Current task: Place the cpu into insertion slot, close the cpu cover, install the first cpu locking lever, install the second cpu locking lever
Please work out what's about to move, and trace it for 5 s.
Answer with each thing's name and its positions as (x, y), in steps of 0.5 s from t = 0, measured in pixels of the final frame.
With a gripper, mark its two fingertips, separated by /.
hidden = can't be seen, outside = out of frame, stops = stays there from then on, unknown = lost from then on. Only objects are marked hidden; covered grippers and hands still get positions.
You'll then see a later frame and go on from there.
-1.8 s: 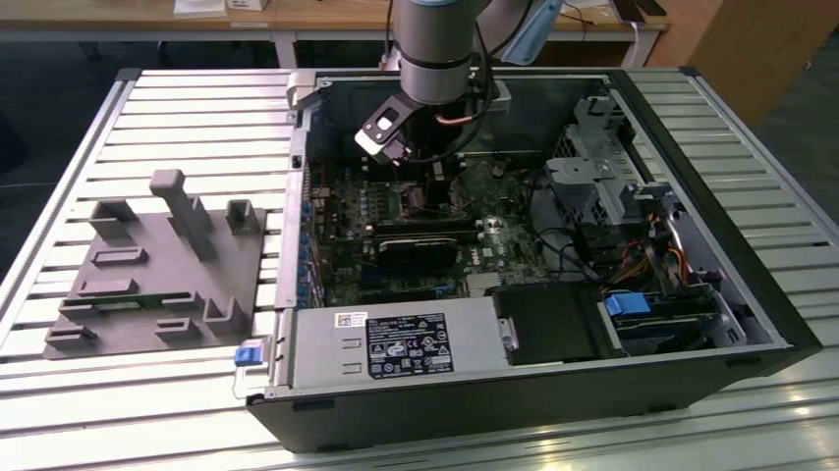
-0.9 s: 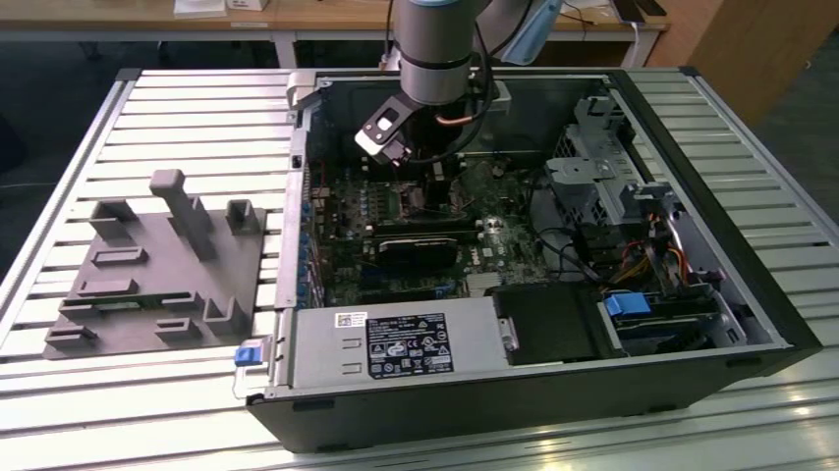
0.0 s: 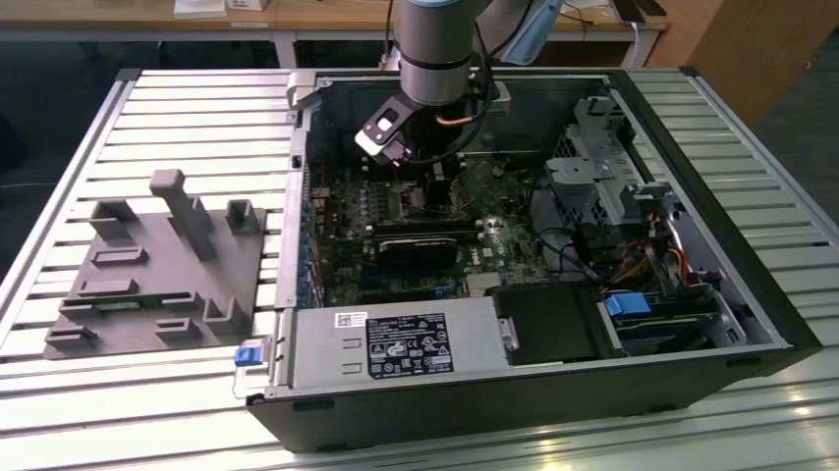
gripper: (430, 219)/(425, 194) (430, 219)/(425, 194) (431, 217)/(425, 191) (431, 214)/(426, 189) (430, 208)/(427, 194) (429, 203)/(428, 198) stops

